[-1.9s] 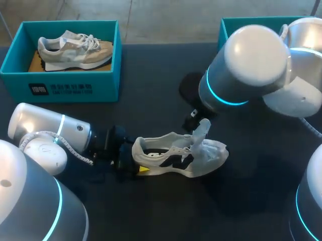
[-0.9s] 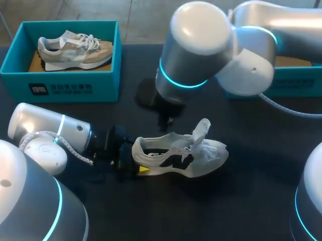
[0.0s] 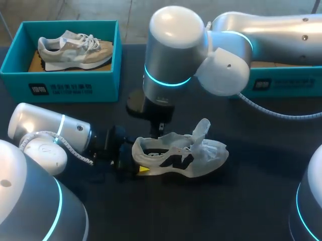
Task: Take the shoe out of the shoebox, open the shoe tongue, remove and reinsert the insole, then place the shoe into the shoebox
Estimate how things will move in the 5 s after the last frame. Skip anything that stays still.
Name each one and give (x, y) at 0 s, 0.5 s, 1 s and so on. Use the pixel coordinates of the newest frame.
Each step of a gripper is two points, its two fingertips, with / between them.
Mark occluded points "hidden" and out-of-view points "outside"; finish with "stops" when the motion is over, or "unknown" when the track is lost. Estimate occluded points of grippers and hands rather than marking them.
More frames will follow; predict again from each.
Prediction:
black insole: (178, 158) (178, 158) (178, 158) (178, 158) (178, 158) (178, 158) (178, 158) (179, 158) (179, 158) (178, 155) (177, 149)
robot's right gripper: (155, 135)/(155, 135) (162, 137)/(162, 137) (166, 143)/(166, 143) (170, 150)/(170, 150) (172, 153)/(172, 150) (172, 154)/(172, 148) (170, 159)/(170, 150) (169, 158)/(169, 157) (173, 162)/(173, 162) (175, 150)/(175, 150) (173, 139)/(173, 139)

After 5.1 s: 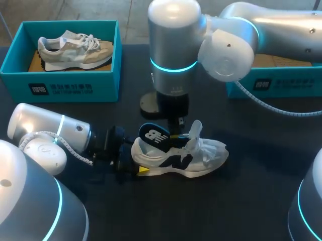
black insole: (177, 148) (172, 143) (171, 143) (171, 143) (171, 143) (171, 143) (171, 143) (171, 143) (171, 143) (170, 142) (169, 138)
robot's right gripper: (174, 137)/(174, 137) (167, 128)/(167, 128) (163, 128)/(163, 126) (160, 130)/(160, 111) (166, 135)/(165, 112) (158, 126)/(160, 108) (157, 130)/(161, 115) (161, 132)/(163, 123) (158, 136)/(159, 129) (155, 136)/(156, 133) (154, 128)/(154, 128)

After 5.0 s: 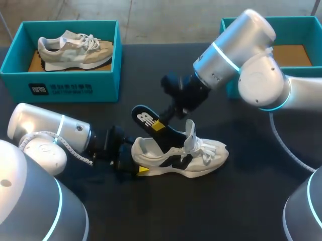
black insole: (169, 138) (165, 123) (164, 109) (165, 92) (165, 85) (165, 77) (166, 57) (167, 44) (167, 40) (177, 46) (184, 50)
robot's right gripper: (154, 128)/(154, 128) (151, 109)/(151, 108) (152, 92)/(152, 92) (153, 74)/(153, 74) (154, 73)/(154, 72) (155, 67)/(155, 66) (162, 42)/(162, 42) (161, 16)/(161, 16) (162, 21)/(162, 20) (168, 25)/(168, 25) (172, 23)/(172, 23)

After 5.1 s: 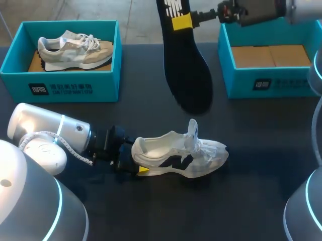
black insole: (185, 50) (189, 67) (190, 80) (192, 94) stops
robot's left gripper: (149, 149)/(148, 169) (149, 149)/(148, 169) (149, 149)/(148, 169) (149, 149)/(148, 169) (149, 149)/(148, 169) (149, 149)/(148, 169) (149, 149)/(148, 169) (148, 148)/(147, 170) (139, 146)/(139, 169) (136, 144)/(135, 167) (134, 139)/(134, 163)
robot's right gripper: (173, 25)/(173, 25) (180, 41)/(180, 41) (180, 52)/(180, 52) (182, 66)/(182, 66) (183, 68)/(183, 69) stops

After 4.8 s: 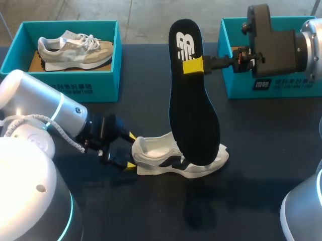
robot's left gripper: (135, 143)/(134, 166) (130, 137)/(130, 160) (132, 129)/(131, 152) (138, 130)/(135, 152) (141, 131)/(137, 153) (143, 131)/(139, 154) (143, 131)/(139, 154) (151, 122)/(150, 144) (169, 125)/(169, 144) (175, 133)/(174, 151) (171, 135)/(170, 151)

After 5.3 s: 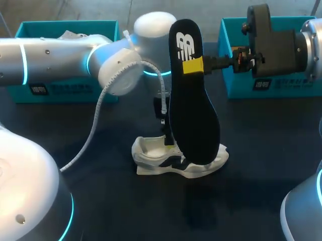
white sneaker with black logo: (180, 155) (180, 155) (180, 155) (175, 149) (167, 138) (163, 133) (165, 134) (167, 134) (168, 137) (171, 143) (173, 147)
robot's left gripper: (170, 129)/(171, 147) (168, 134)/(167, 148) (172, 144)/(171, 148) (167, 142)/(167, 143) (165, 131)/(164, 131) (167, 126)/(166, 126) (165, 126)/(164, 126) (171, 126)/(170, 126) (178, 131)/(177, 131) (180, 140)/(179, 140) (193, 135)/(178, 133)

